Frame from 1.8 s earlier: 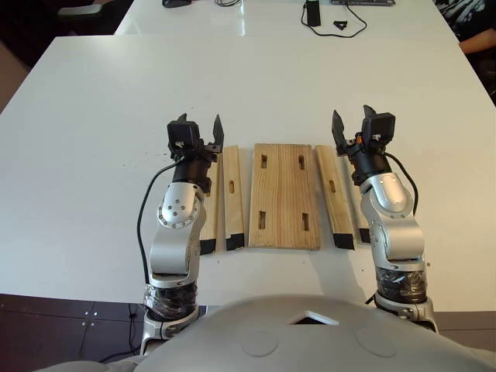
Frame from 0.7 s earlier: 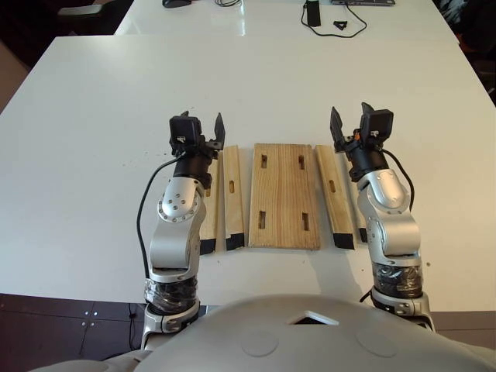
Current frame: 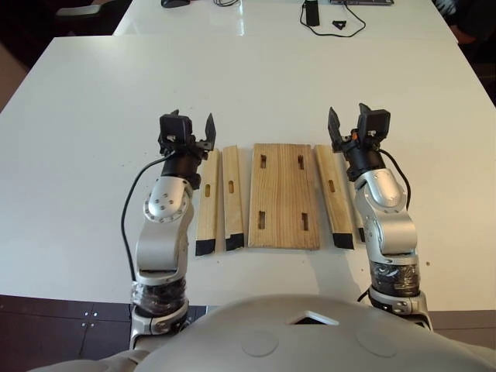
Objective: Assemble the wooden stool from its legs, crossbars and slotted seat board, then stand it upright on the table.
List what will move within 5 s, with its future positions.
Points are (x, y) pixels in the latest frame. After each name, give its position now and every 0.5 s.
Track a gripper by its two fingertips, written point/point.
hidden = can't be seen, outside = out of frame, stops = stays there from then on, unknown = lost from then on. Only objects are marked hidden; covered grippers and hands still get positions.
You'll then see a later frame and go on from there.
short wooden crossbar with taped ends: hidden hidden (177, 205) (171, 200) (252, 46) (300, 79) (332, 102) (339, 109) (344, 106) (363, 116) (378, 153)
left gripper: (178, 109)/(211, 113) (165, 167)/(196, 170) (156, 212)/(184, 214) (161, 204)/(176, 205) (233, 60)/(252, 74) (275, 91)/(289, 108) (303, 112)/(313, 132) (310, 117)/(319, 138) (295, 111)/(307, 132) (268, 116)/(285, 135) (268, 126)/(286, 143)
right gripper: (331, 107)/(360, 103) (345, 112)/(375, 110) (355, 116)/(386, 115) (354, 112)/(384, 111) (336, 69)/(355, 48) (338, 95)/(339, 61) (338, 109)/(329, 73) (336, 108)/(330, 84) (338, 107)/(336, 87) (354, 122)/(357, 105) (370, 160)/(369, 146)

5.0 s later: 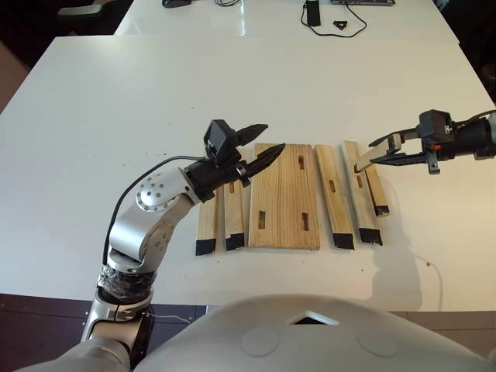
short wooden crossbar with taped ends: (378, 153) (380, 168) (375, 170) (368, 170) (371, 177) (373, 179) (374, 187) (371, 179) (368, 169) (377, 170) (369, 168)
pale wooden leg with black tape: (360, 192) (360, 192) (359, 196) (357, 198) (361, 204) (362, 203) (362, 208) (359, 201) (357, 192) stops
left gripper: (268, 126)/(286, 143) (268, 128)/(285, 145) (272, 133)/(289, 151) (277, 139)/(293, 157) (275, 141)/(292, 161) (275, 144)/(291, 163) (274, 144)/(290, 164) (272, 141)/(288, 160) (269, 138)/(285, 157) (267, 136)/(282, 155) (262, 139)/(278, 157)
right gripper: (370, 160)/(369, 146) (373, 176)/(371, 161) (368, 177)/(366, 163) (360, 175)/(357, 163) (363, 184)/(360, 170) (365, 188)/(362, 173) (357, 205)/(354, 188) (343, 165)/(344, 142) (330, 125)/(335, 97) (344, 117)/(350, 95) (350, 237)/(349, 215)

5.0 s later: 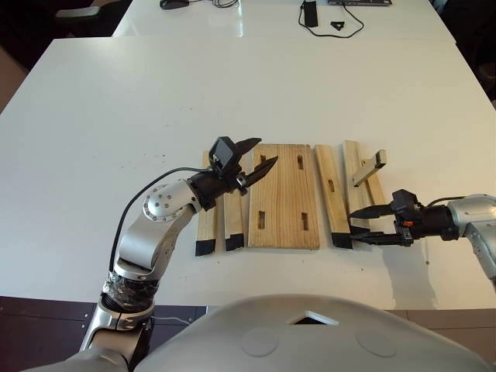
short wooden crossbar with taped ends: (369, 168) (370, 158) (366, 159) (362, 159) (367, 148) (383, 117) (391, 80) (376, 88) (370, 104) (354, 98) (331, 99)
short wooden crossbar with one taped end: (375, 188) (379, 188) (378, 189) (377, 190) (380, 186) (389, 178) hidden hidden hidden hidden (394, 174)
wooden leg with black tape: (334, 196) (334, 195) (334, 195) (334, 195) (334, 198) (335, 208) (335, 213) stops
pale wooden leg with black tape: (357, 191) (359, 182) (357, 182) (355, 182) (354, 171) (354, 138) (329, 99) (281, 120) (279, 136) (271, 130) (259, 127)
left gripper: (262, 139)/(278, 157) (258, 143)/(274, 160) (259, 148)/(276, 164) (259, 152)/(277, 167) (256, 149)/(274, 164) (247, 137)/(265, 150) (260, 114)/(281, 133) (297, 102)/(311, 136) (298, 126)/(304, 151) (288, 118)/(296, 141) (274, 115)/(284, 136)
right gripper: (350, 237)/(349, 215) (368, 203)/(370, 181) (360, 203)/(368, 182) (352, 202)/(365, 183) (353, 192)/(367, 176) (357, 167)/(372, 156) (344, 149)/(360, 133) (327, 177)/(333, 150) (328, 188)/(330, 158) (337, 180)/(337, 153) (345, 174)/(344, 152)

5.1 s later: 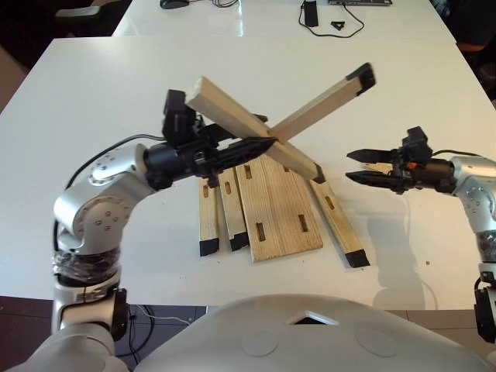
short wooden crossbar with taped ends: (322, 105) (284, 152) (271, 197) (270, 192) (280, 193) (284, 196) (289, 197) (281, 192) (280, 173) stops
slotted wooden seat board: (277, 202) (277, 202) (277, 202) (277, 202) (279, 201) (281, 200) (286, 194) (274, 185) (270, 171) (270, 166) (270, 166)
wooden leg with black tape: (209, 202) (209, 202) (209, 202) (209, 202) (209, 202) (209, 202) (209, 202) (208, 202) (207, 202) (207, 202) (200, 196)
wooden leg with black tape: (335, 213) (338, 209) (350, 195) stops
pale wooden leg with black tape: (253, 130) (212, 161) (204, 197) (211, 196) (221, 196) (228, 199) (231, 198) (228, 189) (232, 171) stops
left gripper: (268, 119)/(277, 139) (233, 152)/(238, 178) (225, 188)/(228, 215) (228, 186)/(232, 209) (237, 186)/(242, 210) (243, 189)/(248, 214) (247, 188)/(251, 214) (243, 181)/(247, 206) (233, 175)/(238, 199) (203, 174)/(215, 198) (184, 176)/(199, 199)
right gripper: (346, 174)/(346, 155) (327, 217)/(330, 195) (337, 196)/(345, 177) (334, 194)/(343, 176) (332, 194)/(340, 174) (330, 193)/(338, 173) (330, 192)/(337, 172) (325, 190)/(335, 171) (322, 188)/(332, 169) (324, 186)/(335, 168) (325, 186)/(337, 169)

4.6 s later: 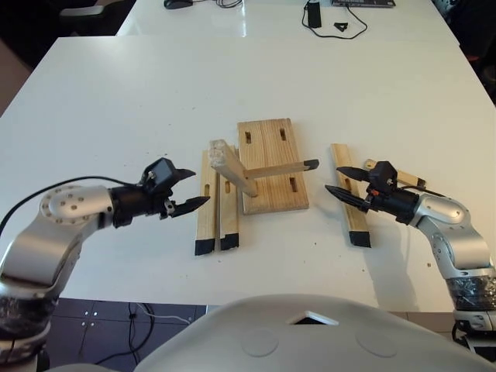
wooden leg with black tape: (207, 202) (199, 194) (191, 186) (188, 183) (188, 183) (183, 167) (193, 86) (316, 26) (359, 57) (368, 78) (358, 96)
left gripper: (196, 174)/(210, 198) (181, 177)/(196, 199) (166, 179)/(182, 200) (167, 172)/(187, 188) (173, 181)/(193, 191) (170, 174)/(188, 183) (172, 101)/(196, 116) (277, 30)/(305, 76) (296, 78)/(312, 120) (292, 97)/(305, 138) (265, 114)/(278, 147)
right gripper: (325, 185)/(336, 168) (325, 186)/(337, 170) (325, 187)/(338, 171) (326, 186)/(339, 171) (326, 185)/(339, 171) (332, 173)/(346, 158) (358, 115)/(373, 97) (343, 64)/(349, 21) (342, 81)/(334, 27) (345, 93)/(338, 49) (336, 109)/(336, 76)

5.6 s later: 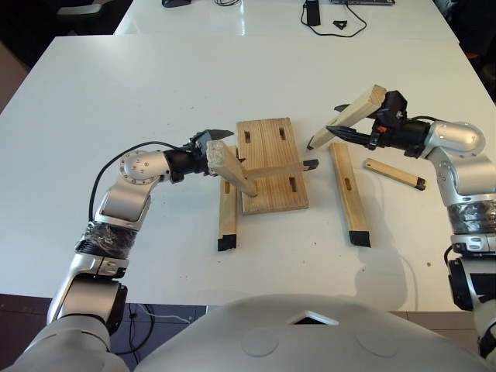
short wooden crossbar with taped ends: (281, 170) (271, 173) (261, 177) (261, 177) (263, 177) (276, 174) (279, 173) (277, 174) (273, 174) stops
wooden leg with black tape: (346, 117) (344, 146) (343, 176) (353, 166) (333, 169) (335, 163) (332, 161) (330, 162) (326, 160) (323, 160) (322, 160)
wooden leg with black tape: (228, 198) (224, 197) (220, 197) (220, 197) (220, 197) (222, 196) (214, 196) stops
pale wooden leg with black tape: (231, 168) (220, 168) (208, 168) (208, 168) (211, 168) (224, 170) (229, 170) (227, 172) (222, 174) stops
left gripper: (234, 133)/(246, 159) (227, 143)/(238, 172) (220, 153)/(229, 184) (220, 153)/(229, 184) (221, 154)/(231, 184) (223, 166)/(235, 188) (229, 174)/(240, 195) (251, 95)/(261, 125) (300, 134)/(298, 166) (299, 137)/(298, 165) (291, 118)/(295, 144)
right gripper: (325, 127)/(334, 109) (322, 159)/(327, 138) (319, 191)/(321, 167) (325, 184)/(325, 159) (308, 185)/(309, 160) (312, 181)/(309, 157) (310, 180)/(307, 157) (308, 181)/(305, 158) (304, 179)/(300, 157) stops

